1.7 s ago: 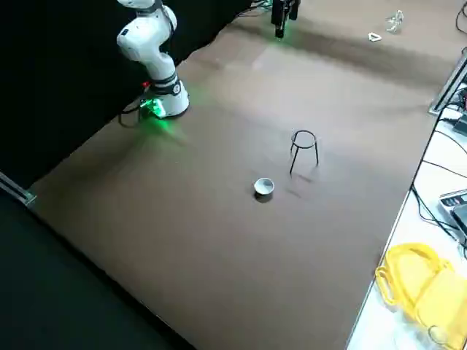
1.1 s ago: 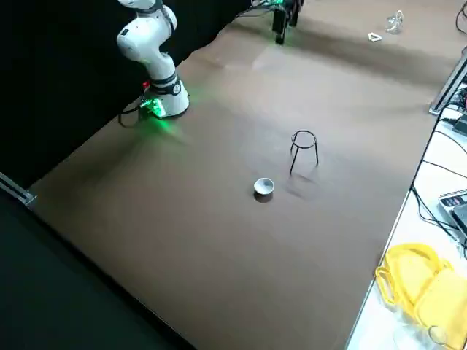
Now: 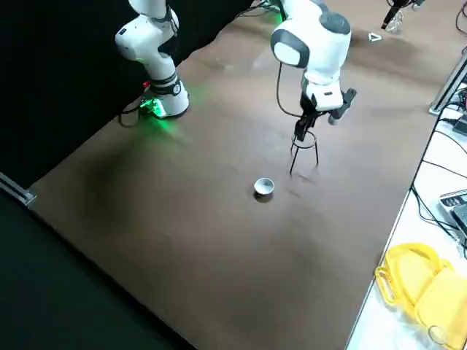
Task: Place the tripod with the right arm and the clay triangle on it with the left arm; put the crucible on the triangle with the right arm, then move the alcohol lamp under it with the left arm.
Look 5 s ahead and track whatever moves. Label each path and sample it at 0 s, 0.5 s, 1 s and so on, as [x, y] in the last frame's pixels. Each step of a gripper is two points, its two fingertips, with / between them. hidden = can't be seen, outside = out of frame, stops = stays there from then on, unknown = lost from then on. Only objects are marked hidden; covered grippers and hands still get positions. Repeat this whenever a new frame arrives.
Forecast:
black metal tripod: [304, 149] [304, 149] [304, 149] [304, 149] [312, 135] [327, 109] [334, 80] [340, 51] [343, 50] [345, 51] [347, 53]
white clay triangle: [374, 37] [374, 37] [374, 37] [374, 37] [375, 37] [375, 37] [379, 36] [384, 34] [388, 24] [393, 13] [396, 3]
left gripper: [299, 141]/[307, 126] [296, 148]/[304, 133] [293, 154]/[302, 139] [294, 153]/[298, 145] [302, 139]/[305, 134] [317, 113]/[319, 109] [325, 84]/[327, 80] [332, 55]/[334, 51] [335, 54]/[337, 50] [338, 55]/[340, 51] [340, 56]/[342, 52]
right gripper: [382, 28]/[385, 27] [378, 32]/[381, 30] [374, 34]/[377, 33] [372, 36]/[375, 34] [371, 37]/[374, 35] [372, 38]/[374, 36] [377, 34]/[379, 33] [381, 30]/[384, 29] outside outside outside

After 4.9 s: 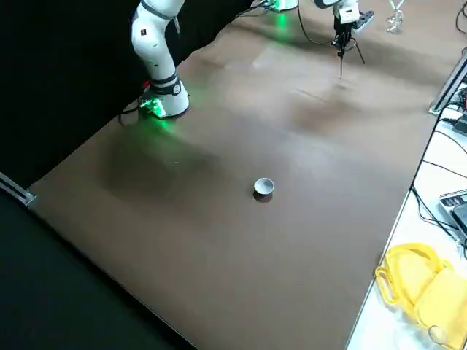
white clay triangle: [396, 4] [397, 2] [395, 4] [387, 11] [380, 19] [370, 27] [359, 36] [352, 42] [350, 42] stops
white ceramic crucible: [264, 187] [264, 187] [264, 187] [264, 187] [264, 187] [264, 187] [264, 187] [264, 187] [264, 187] [264, 187] [271, 178]
left gripper: [340, 56]/[342, 52] [338, 58]/[343, 52] [339, 56]/[347, 49] [345, 50]/[356, 42] [351, 44]/[365, 35] [328, 83]/[338, 75] [306, 122]/[312, 115] [286, 153]/[290, 148] [273, 172]/[278, 164] [259, 191]/[267, 180] [262, 188]/[270, 176]
right gripper: outside outside outside outside [382, 14]/[385, 13] [370, 22]/[373, 22] [358, 31]/[361, 30] [350, 37]/[353, 36] [348, 37]/[351, 36] [346, 37]/[349, 36] outside

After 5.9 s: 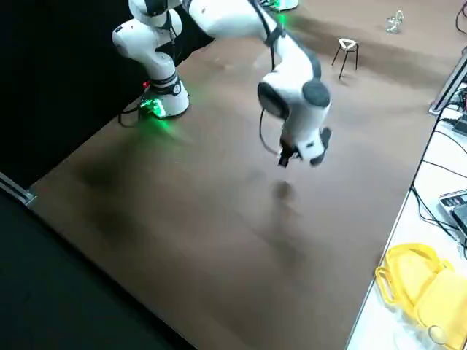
white ceramic crucible: [288, 154] [317, 90] [337, 42] [345, 28] [348, 30] [348, 33] [349, 37] [349, 39] stops
left gripper: [282, 166]/[290, 152] [310, 98]/[318, 86] [329, 49]/[338, 39] [338, 32]/[348, 25] [341, 32]/[353, 29] [341, 35]/[353, 32] [341, 38]/[354, 35] [341, 40]/[355, 38] [341, 42]/[355, 39] [341, 45]/[355, 39] [342, 48]/[356, 38]
right gripper: outside outside outside outside outside outside [385, 20]/[405, 23] [385, 22]/[404, 25] [384, 25]/[403, 29] [383, 27]/[400, 31] [378, 32]/[395, 36]

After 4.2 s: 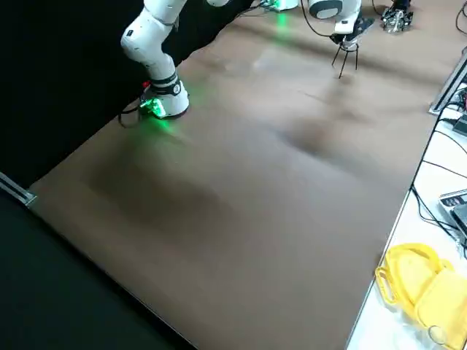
glass alcohol lamp: [395, 23] [393, 25] [386, 32] [376, 39] [365, 47] [354, 54] [349, 58] [347, 60] stops
left gripper: [341, 43]/[355, 40] [341, 46]/[356, 39] [343, 49]/[357, 38] [331, 44]/[344, 32] [314, 37]/[326, 24] [298, 31]/[309, 16] [284, 29]/[296, 14] [284, 25]/[296, 8] [284, 25]/[298, 8] [279, 30]/[296, 12] [274, 35]/[294, 17]
right gripper: [383, 26]/[402, 30] [382, 28]/[399, 32] [376, 35]/[392, 39] [366, 43]/[382, 46] [355, 50]/[371, 54] [345, 58]/[361, 62] [340, 61]/[356, 65] [337, 63]/[354, 67] [336, 64]/[353, 68] stops

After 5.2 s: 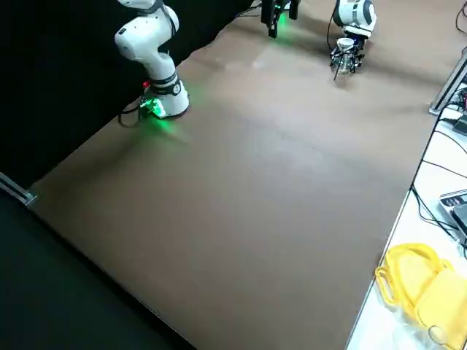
black metal tripod: [343, 58] [344, 58] [346, 58] [348, 58] [348, 58] [348, 58] [348, 58] [349, 58] stops
white clay triangle: [344, 46] [346, 46] [348, 46] [349, 46] [350, 46] [350, 46] [350, 46] [351, 46] stops
white ceramic crucible: [345, 43] [347, 43] [349, 43] [350, 43] [350, 43] [350, 43] [350, 43] [352, 43] stops
glass alcohol lamp: [345, 63] [346, 63] [347, 63] [349, 63] [350, 63] [350, 63] [350, 63] [350, 63] [352, 63] [355, 62] [357, 62]
right gripper: [333, 67]/[353, 71] [333, 68]/[354, 72] [335, 68]/[356, 72] [337, 68]/[357, 72] [337, 68]/[358, 72] [338, 68]/[358, 72] [338, 68]/[358, 72] [339, 68]/[359, 72] [340, 68]/[360, 71] [343, 66]/[363, 70] [348, 63]/[367, 66]

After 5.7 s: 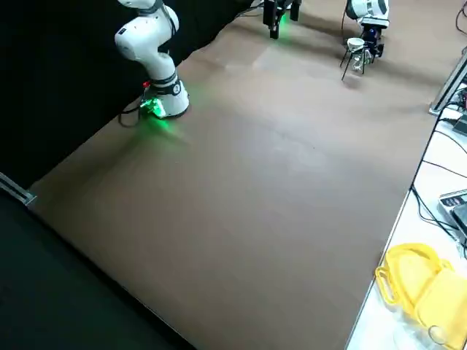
glass alcohol lamp: [360, 61] [361, 61] [361, 61] [360, 62] [357, 64] [354, 67] stops
right gripper: [355, 58]/[372, 62] [356, 57]/[371, 60] [356, 55]/[371, 59] [355, 55]/[369, 58] [353, 56]/[366, 60] [350, 58]/[363, 62] [357, 50]/[372, 55] [373, 34]/[391, 41] [383, 24]/[403, 32] outside outside

